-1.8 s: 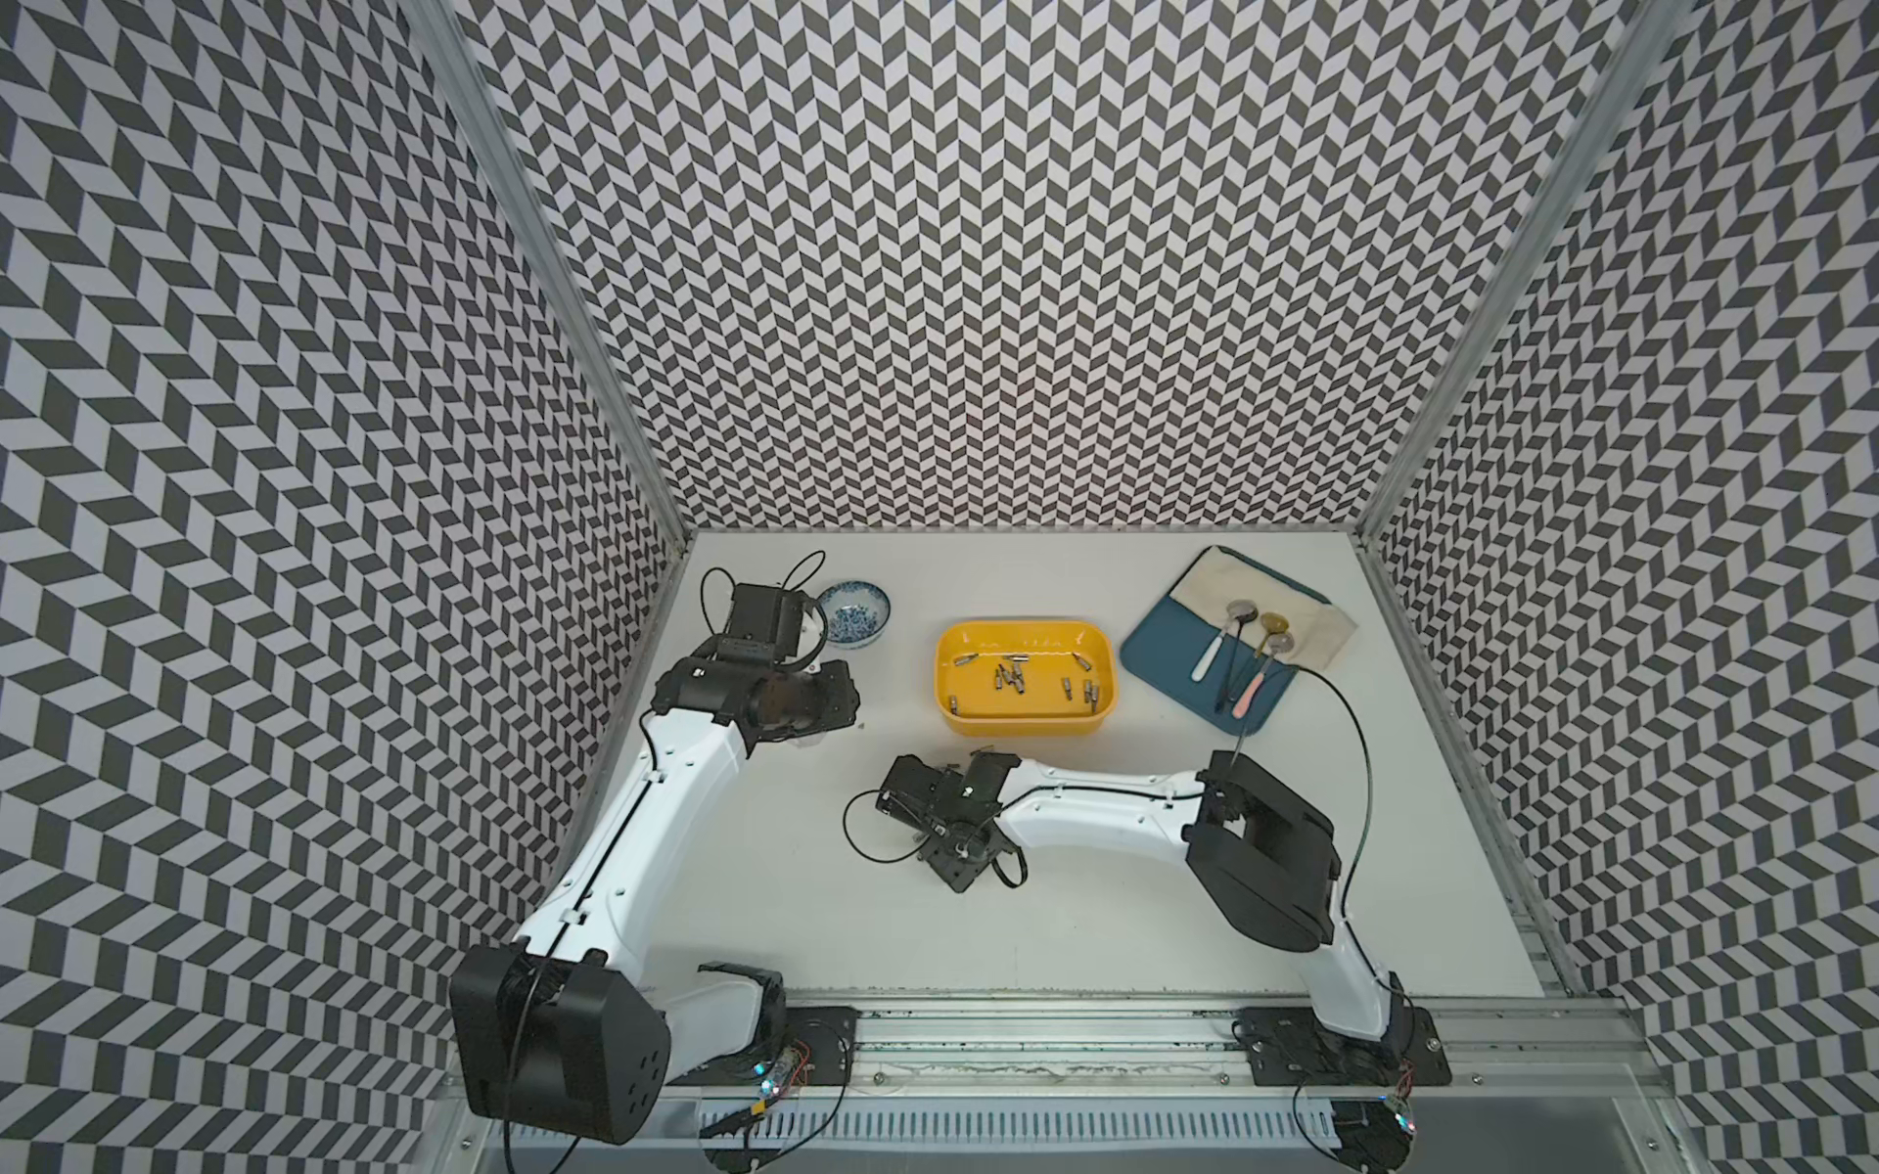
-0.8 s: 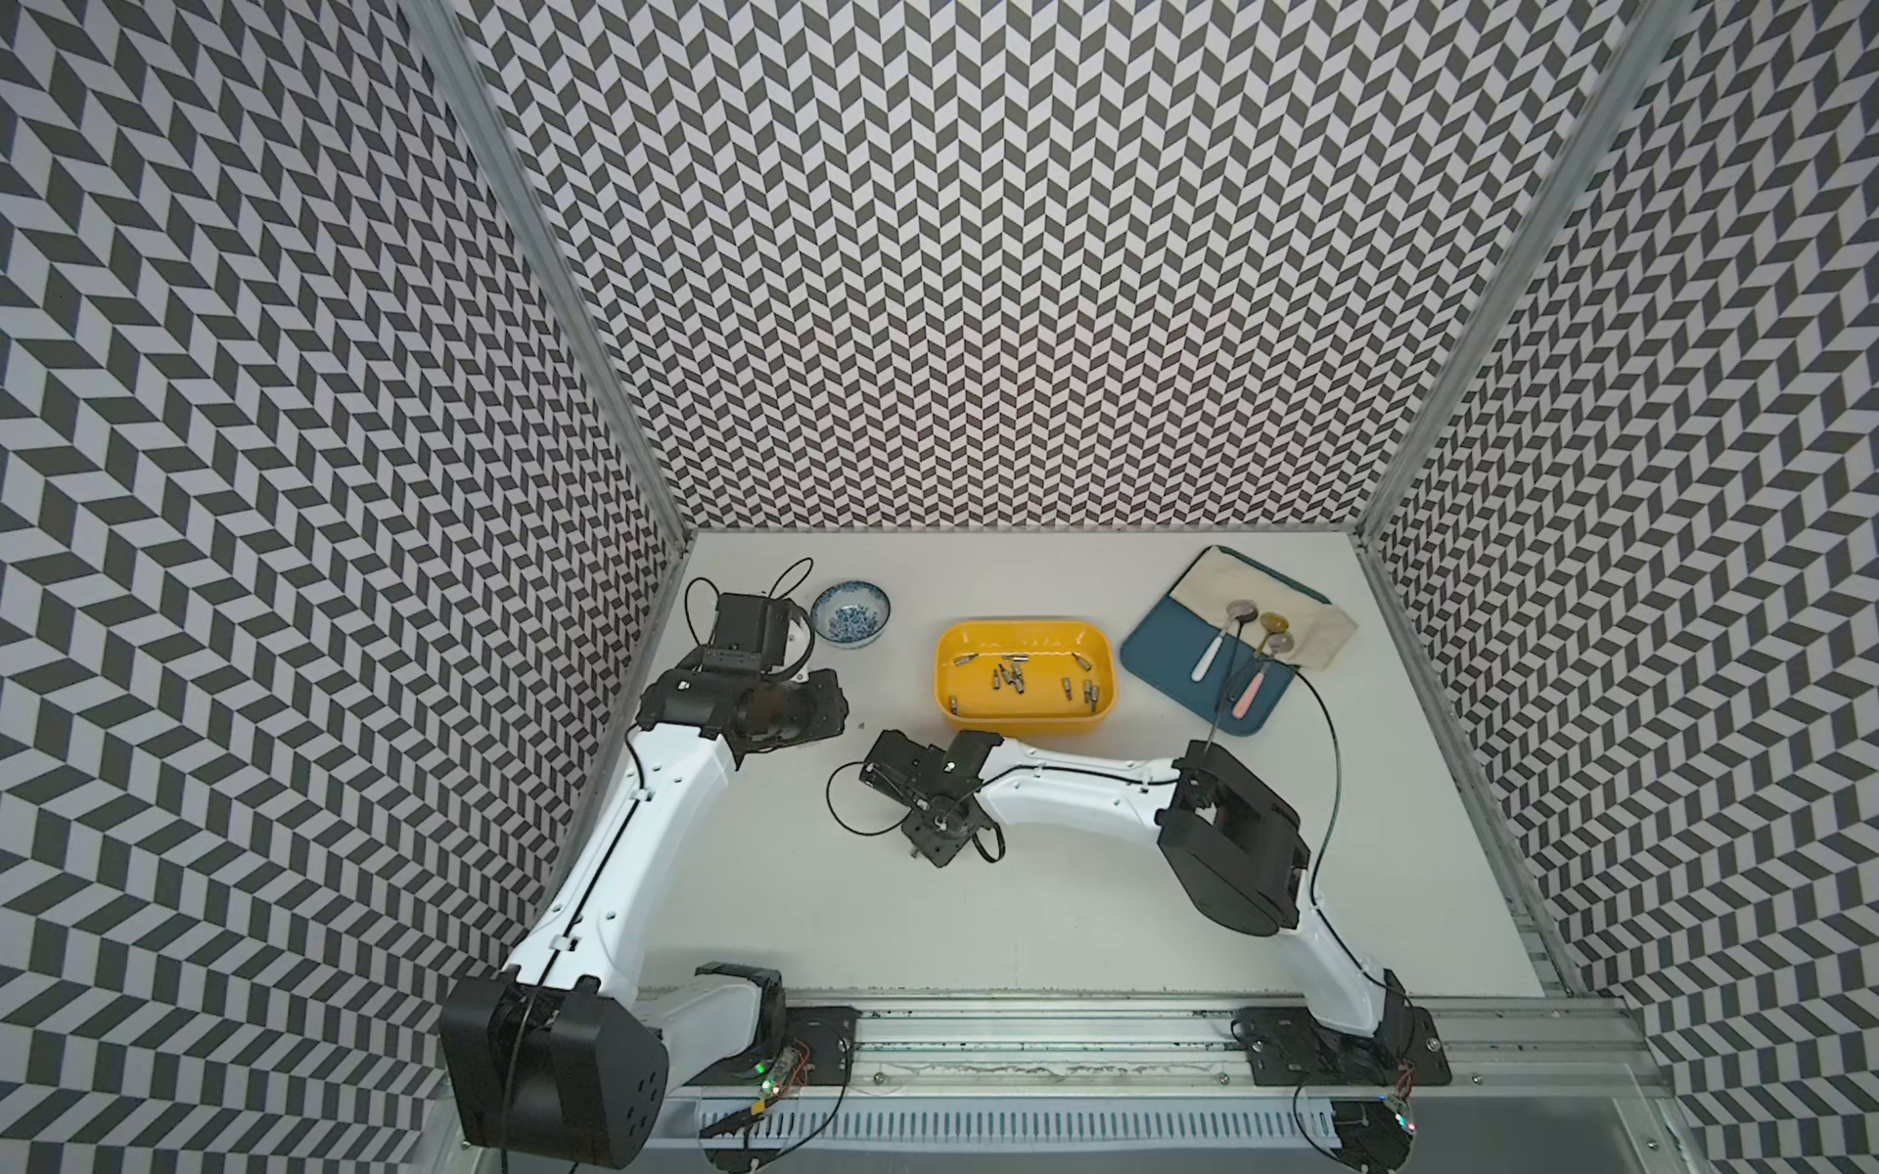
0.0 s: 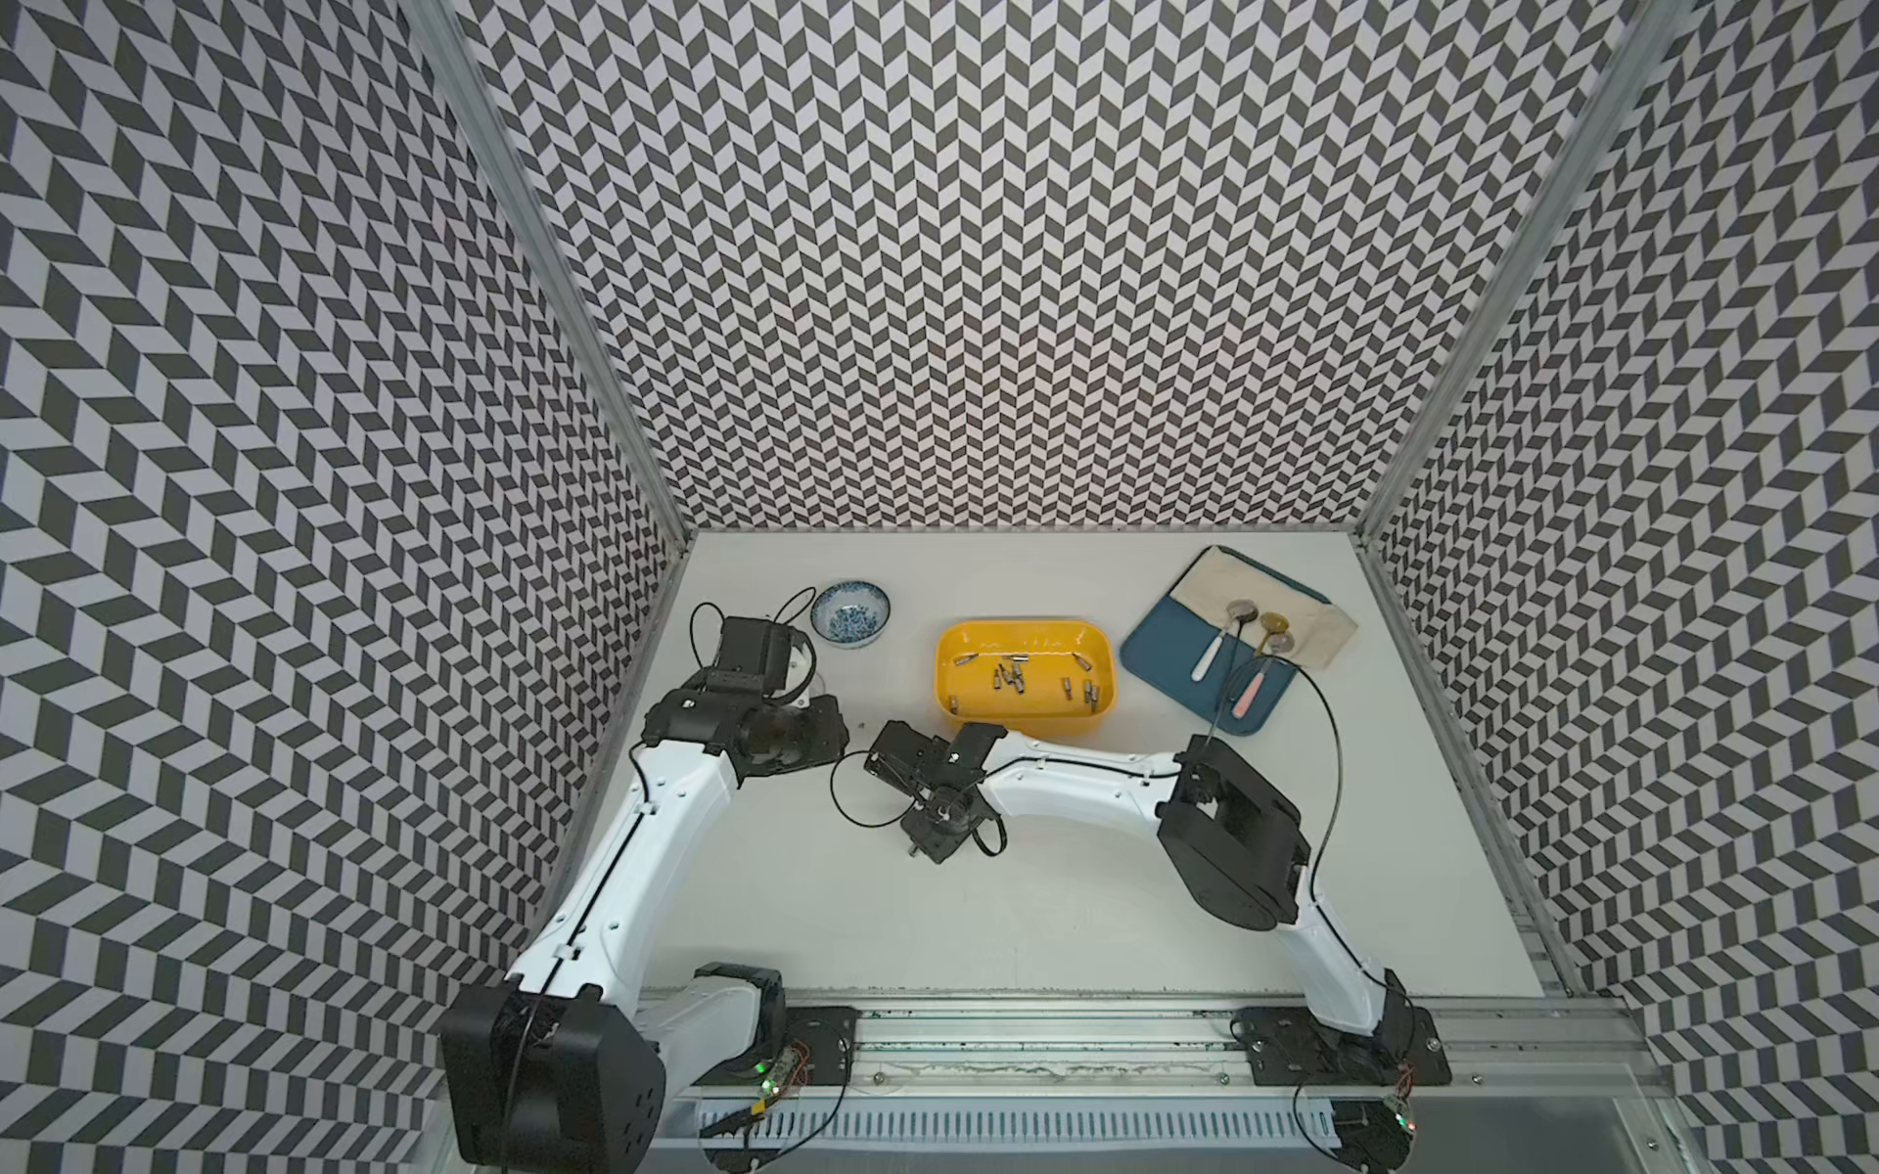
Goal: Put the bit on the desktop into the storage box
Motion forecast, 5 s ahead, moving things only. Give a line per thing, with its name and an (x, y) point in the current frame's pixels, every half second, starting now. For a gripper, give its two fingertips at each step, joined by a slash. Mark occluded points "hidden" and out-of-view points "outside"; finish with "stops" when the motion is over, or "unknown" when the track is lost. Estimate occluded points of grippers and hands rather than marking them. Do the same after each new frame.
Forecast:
robot's left gripper: (821, 743)/(847, 736) (829, 764)/(854, 758) (869, 801)/(895, 796) (887, 813)/(912, 809) (900, 807)/(926, 806) (917, 810)/(942, 809) (925, 810)/(950, 810) (913, 825)/(940, 825) (896, 832)/(923, 832) stops
robot's right gripper: (938, 831)/(950, 819) (947, 822)/(952, 817) (1029, 659)/(1035, 657) (1064, 652)/(1070, 651) (1064, 670)/(1071, 669) (1064, 685)/(1070, 684) (1059, 687)/(1073, 683) (1059, 687)/(1074, 683) (1059, 687)/(1074, 683) (1059, 688)/(1074, 684) (1046, 680)/(1062, 675)

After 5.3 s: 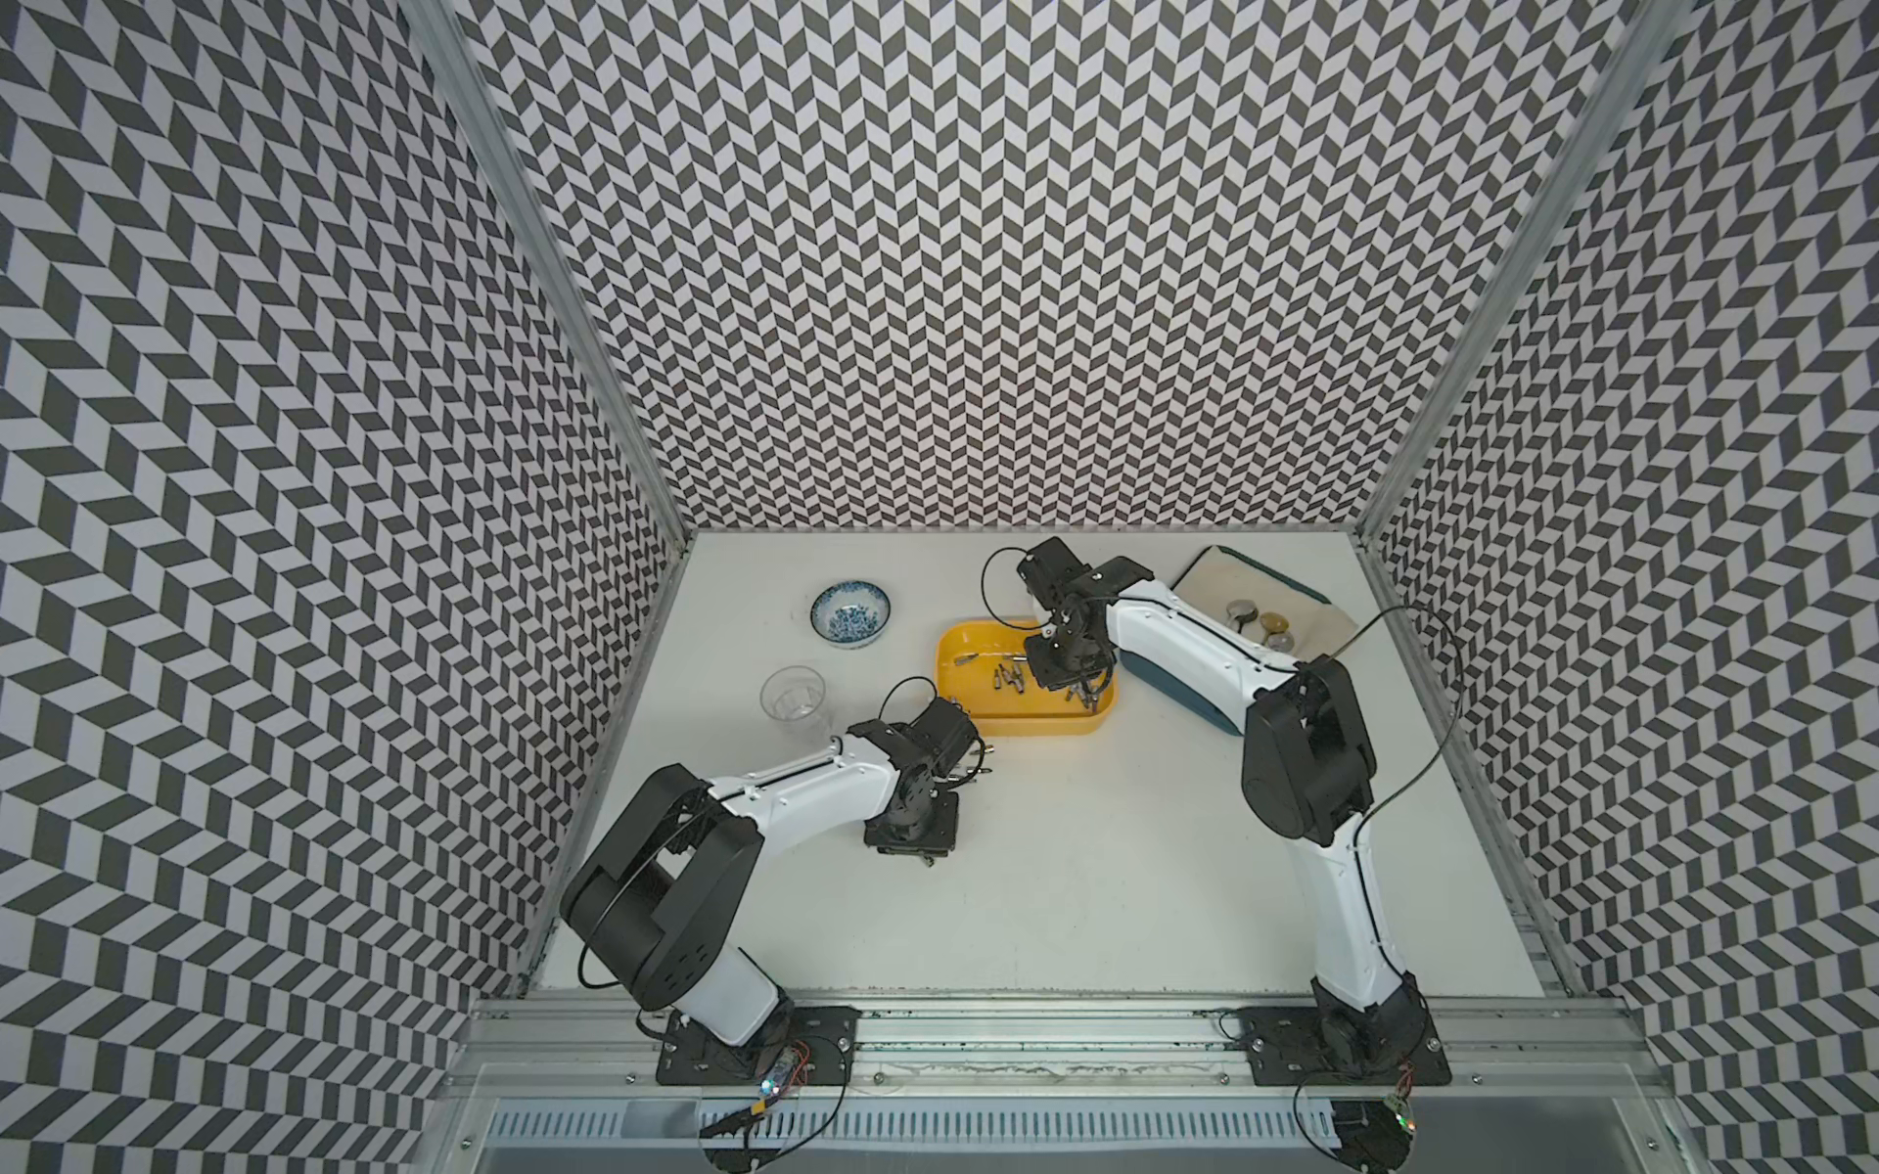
small metal bit: (925, 848) hidden hidden hidden hidden hidden hidden hidden hidden (995, 687) hidden
robot's left gripper: (909, 845)/(937, 846) (903, 861)/(932, 862) (910, 868)/(926, 869) (918, 855)/(926, 856) (910, 710)/(918, 710) (950, 666)/(958, 667) (990, 680)/(997, 682) (983, 686)/(990, 688) (984, 682)/(991, 683) (982, 667)/(996, 670) (916, 613)/(939, 615)
robot's right gripper: (1047, 679)/(1063, 675) (1047, 679)/(1063, 675) (1047, 679)/(1063, 675) (1052, 690)/(1070, 685) (1056, 681)/(1079, 675) (1077, 703)/(1101, 698) (1087, 719)/(1111, 715) (1090, 720)/(1114, 716) (1084, 728)/(1108, 723) (1069, 736)/(1093, 730) (1040, 756)/(1066, 748)

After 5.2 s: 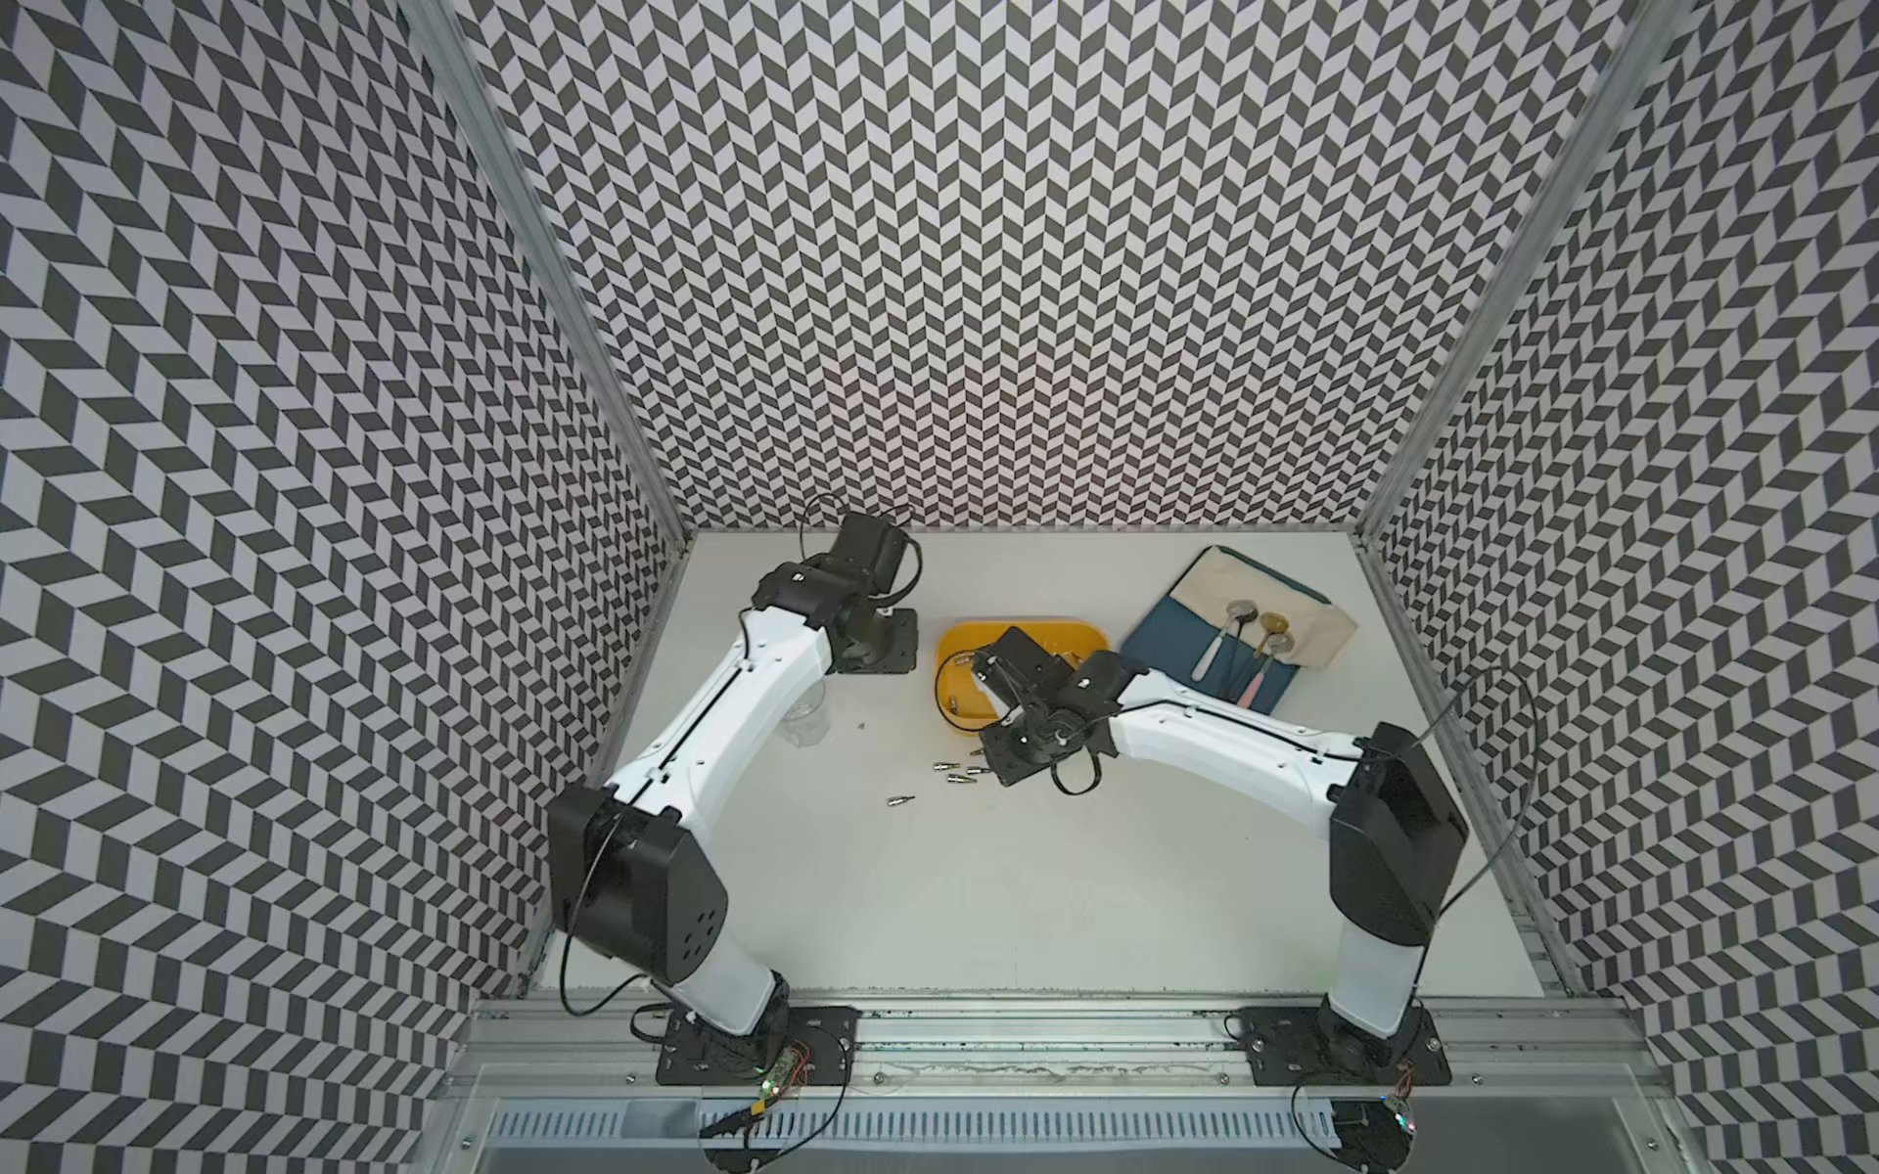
robot's left gripper: (873, 652)/(900, 652) (781, 685)/(812, 676) (781, 689)/(812, 679) (781, 692)/(812, 683) (780, 692)/(812, 682) (780, 692)/(812, 683) (783, 697)/(814, 688) (814, 701)/(844, 693) (895, 740)/(926, 735) (919, 772)/(950, 768) (922, 783)/(951, 780)
robot's right gripper: (989, 765)/(1015, 753) (911, 800)/(935, 777) (893, 813)/(914, 786) (891, 808)/(911, 781) (889, 809)/(907, 782) (891, 808)/(901, 793) (897, 806)/(901, 800) (985, 664)/(991, 661) (1030, 682)/(1036, 680) (1051, 684)/(1056, 681) (1053, 694)/(1063, 691)

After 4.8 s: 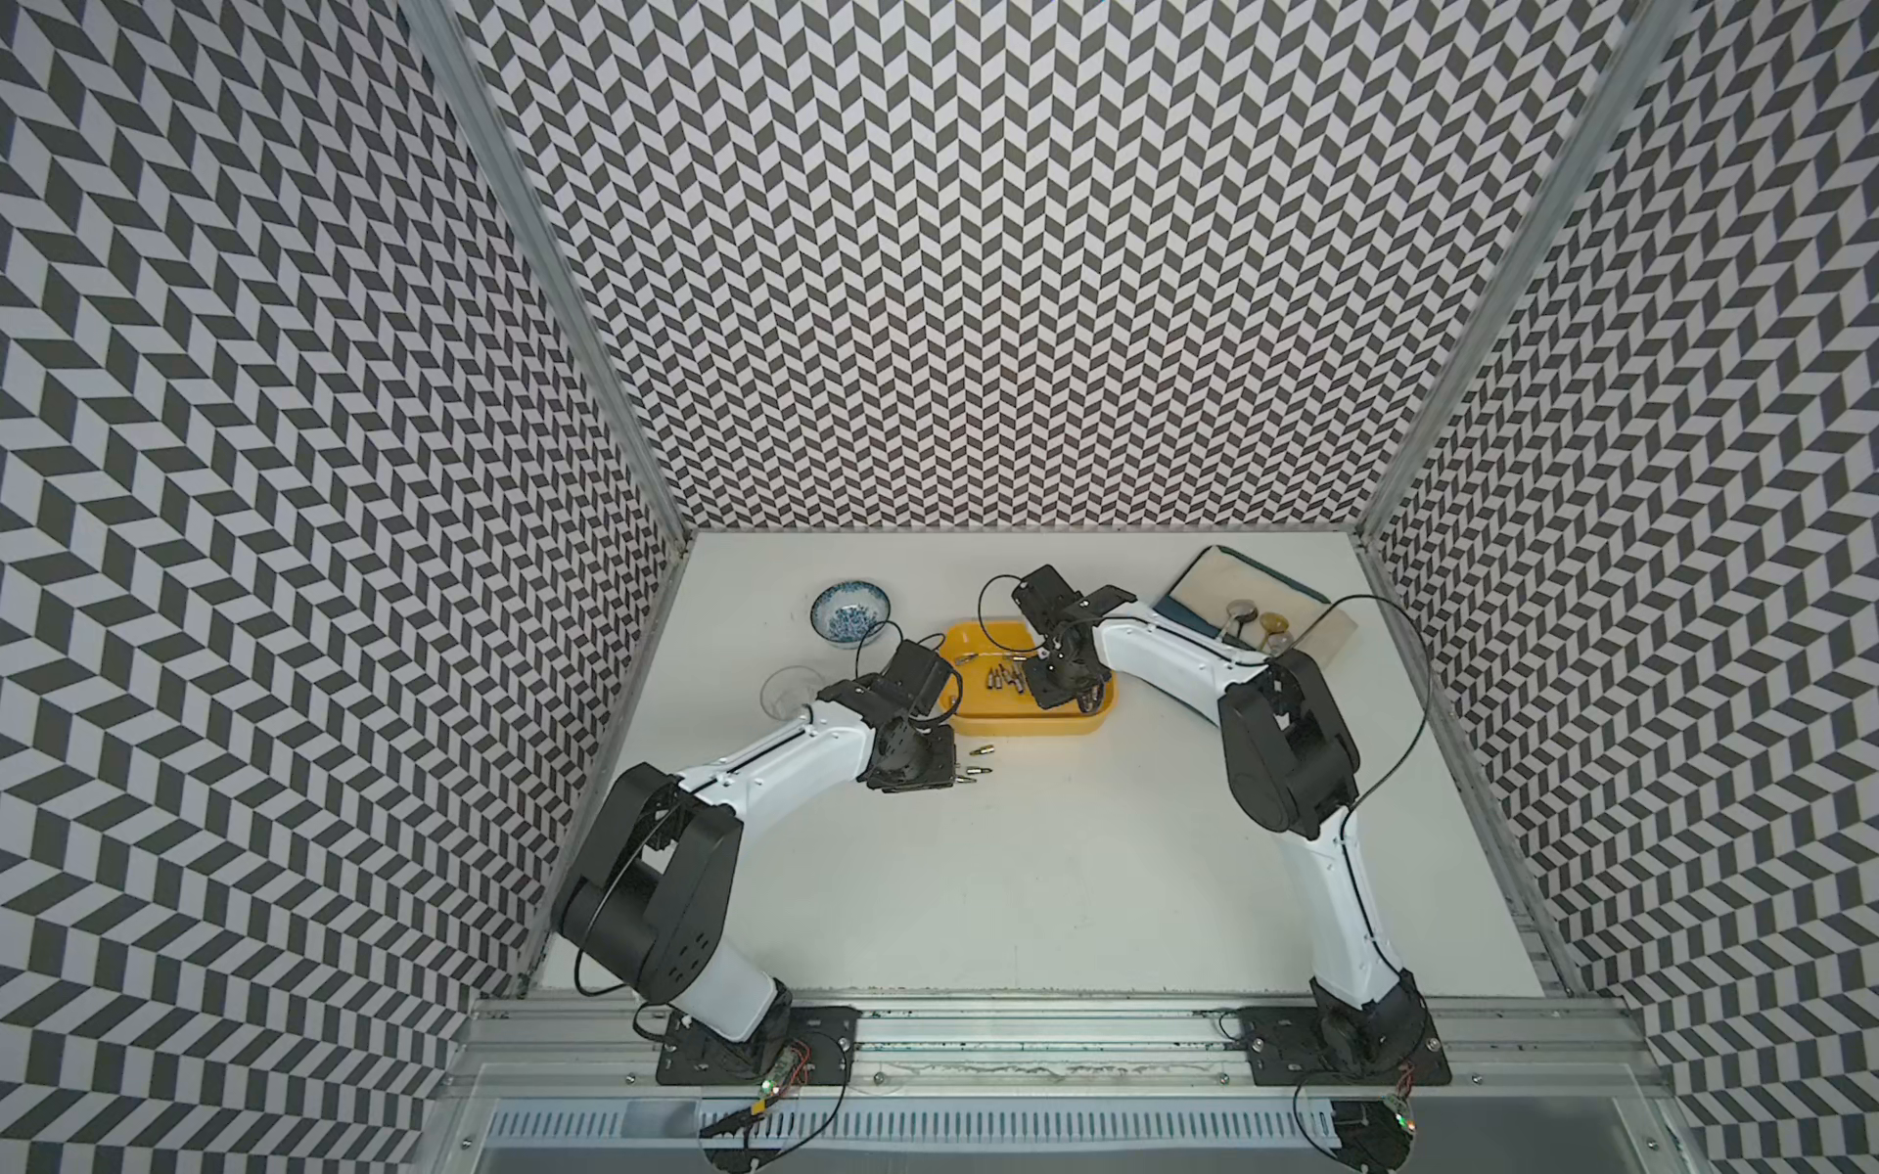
robot's left gripper: (920, 777)/(950, 774) (926, 778)/(955, 776) (934, 773)/(963, 771) (940, 772)/(968, 772) (944, 776)/(971, 776) (948, 781)/(965, 781) (945, 789)/(966, 790) (938, 812)/(964, 813) (944, 804)/(967, 806) (949, 802)/(966, 803) (961, 804)/(967, 804)

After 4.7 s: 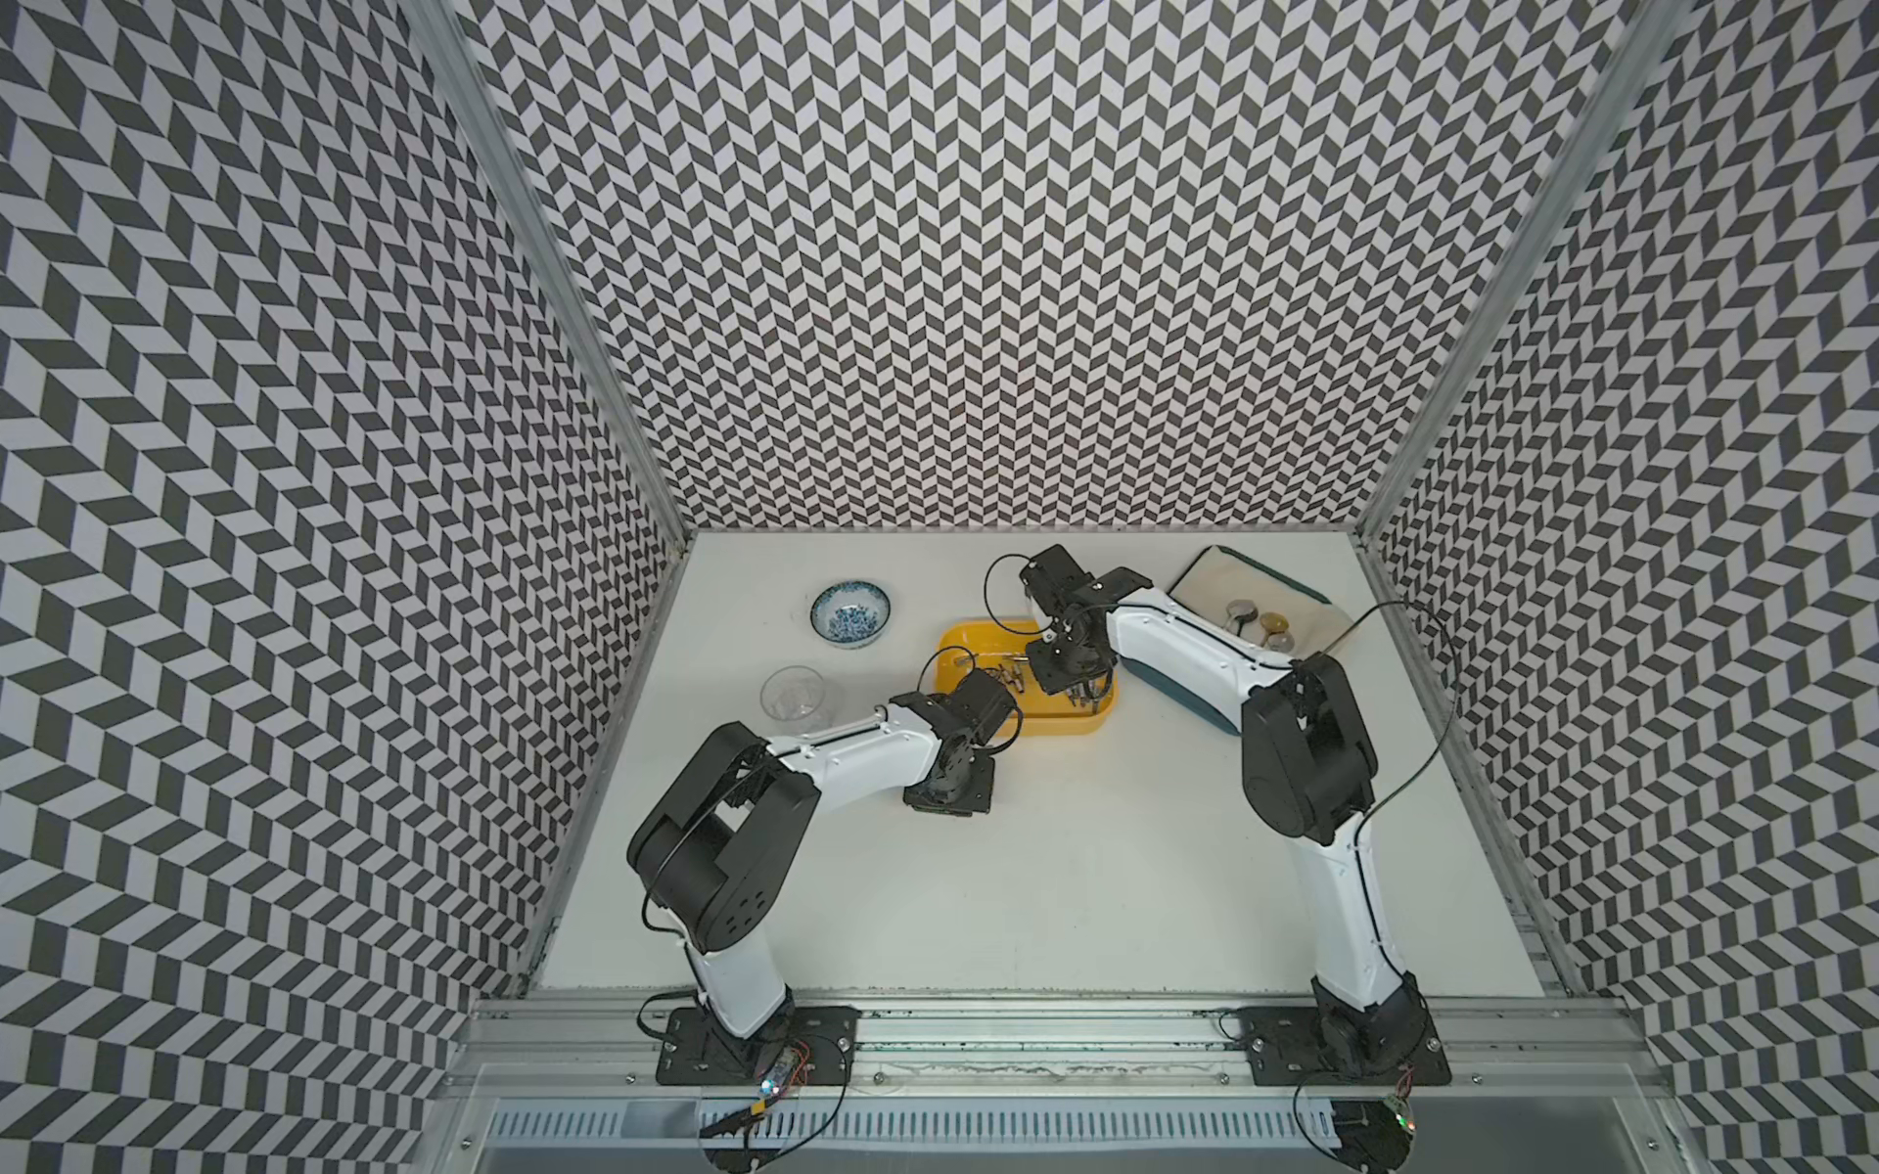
robot's left gripper: (956, 803)/(964, 804) (961, 804)/(968, 805) (977, 743)/(984, 744) (979, 697)/(986, 698) (1024, 672)/(1030, 673) (1041, 692)/(1047, 693) (1045, 700)/(1055, 701) (1040, 673)/(1058, 674) (915, 657)/(938, 655) (883, 747)/(908, 744) (850, 753)/(876, 748)
robot's right gripper: (1047, 679)/(1071, 671) (1049, 674)/(1074, 666) (1073, 661)/(1098, 655) (1116, 651)/(1143, 648) (1121, 653)/(1148, 650) (1134, 646)/(1161, 644) (1134, 655)/(1161, 653) (1125, 665)/(1153, 663) (1043, 739)/(1073, 728) (984, 795)/(1011, 777) (965, 778)/(988, 761)

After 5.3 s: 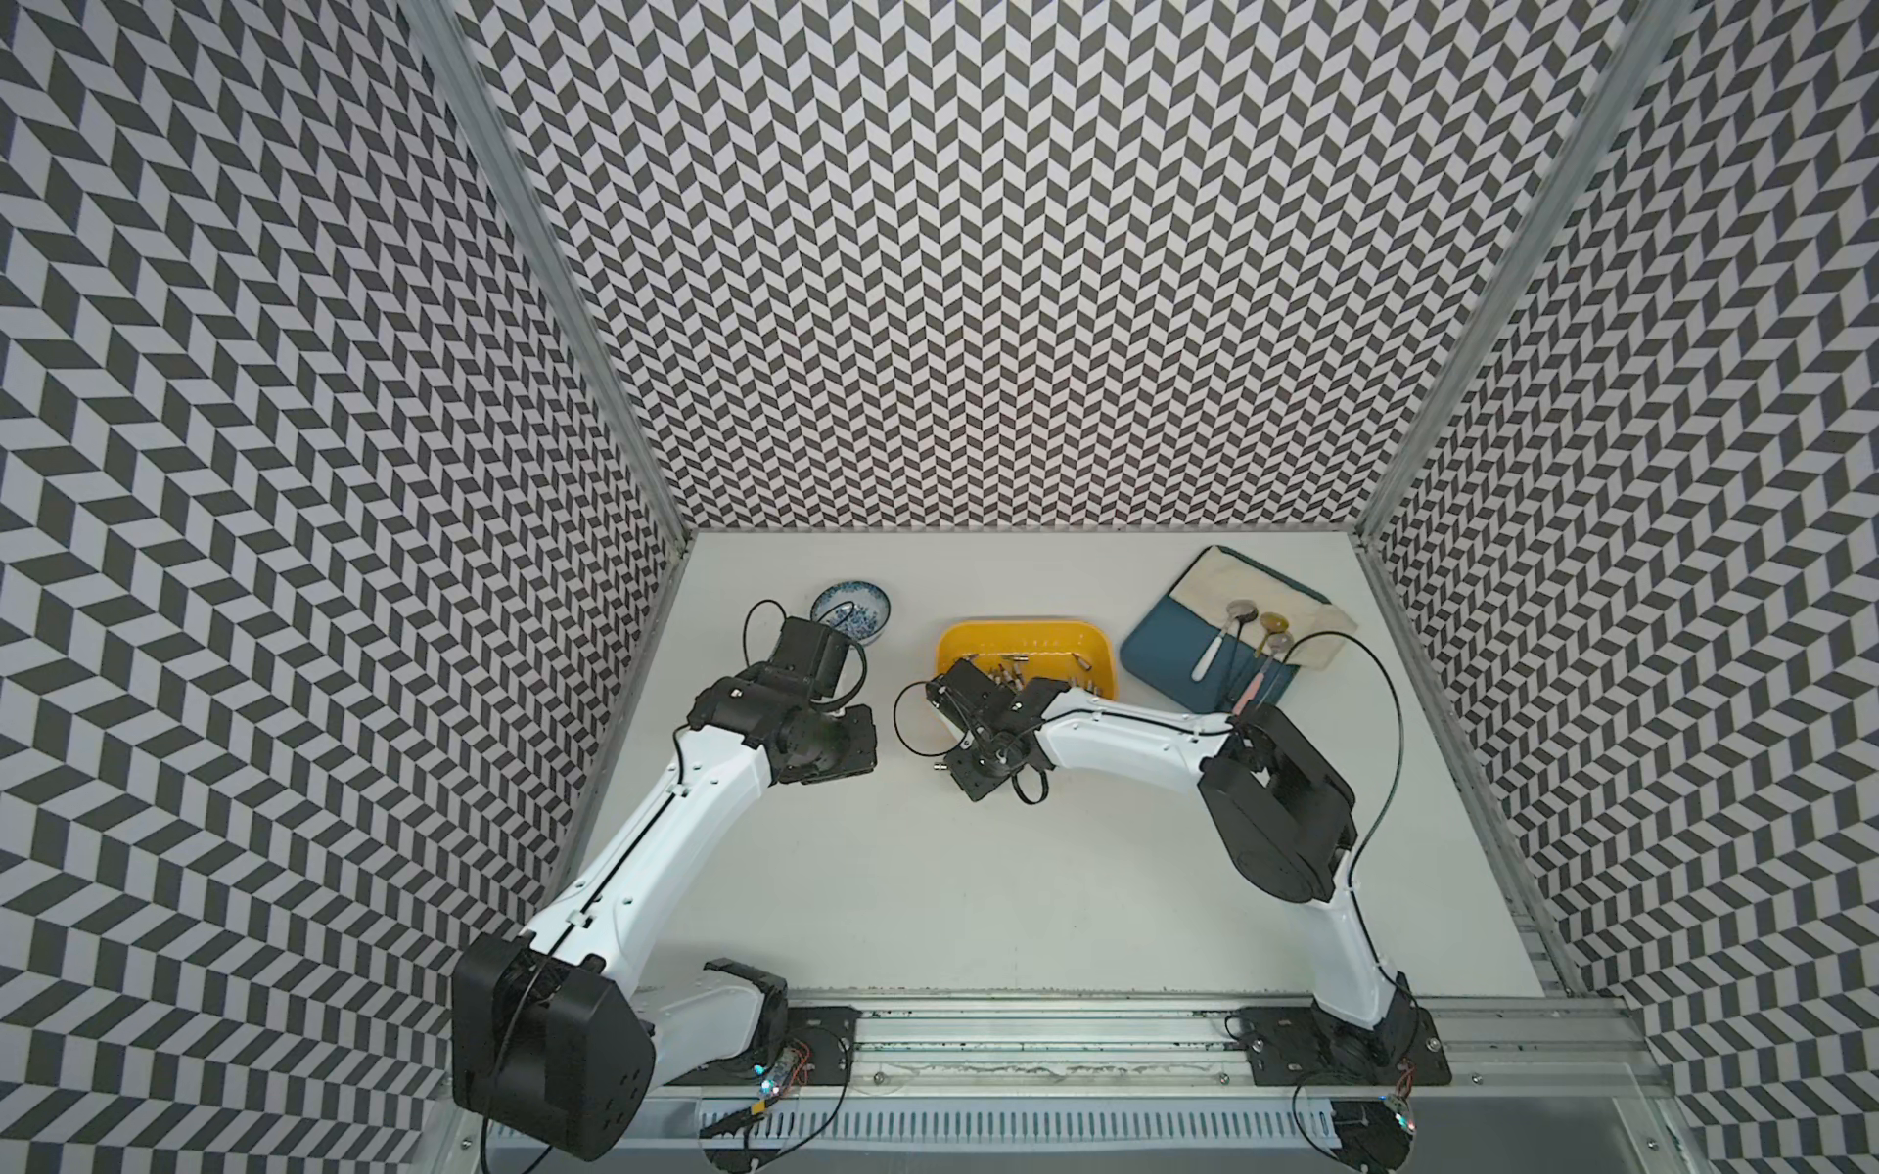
robot's left gripper: (845, 758)/(871, 753) (844, 760)/(870, 755) (846, 769)/(872, 764) (851, 777)/(877, 772) (877, 784)/(903, 780) (894, 782)/(922, 780) (903, 784)/(931, 783) (917, 778)/(943, 779) (925, 761)/(951, 763) (939, 756)/(965, 760) (947, 740)/(973, 744)
robot's right gripper: (964, 776)/(984, 761) (967, 777)/(983, 764) (968, 770)/(974, 765) (974, 750)/(980, 746) (1029, 641)/(1036, 639) (1044, 674)/(1050, 672) (1054, 682)/(1060, 680) (1052, 681)/(1066, 676) (1055, 680)/(1073, 674) (1055, 674)/(1078, 667) (1056, 668)/(1080, 660)

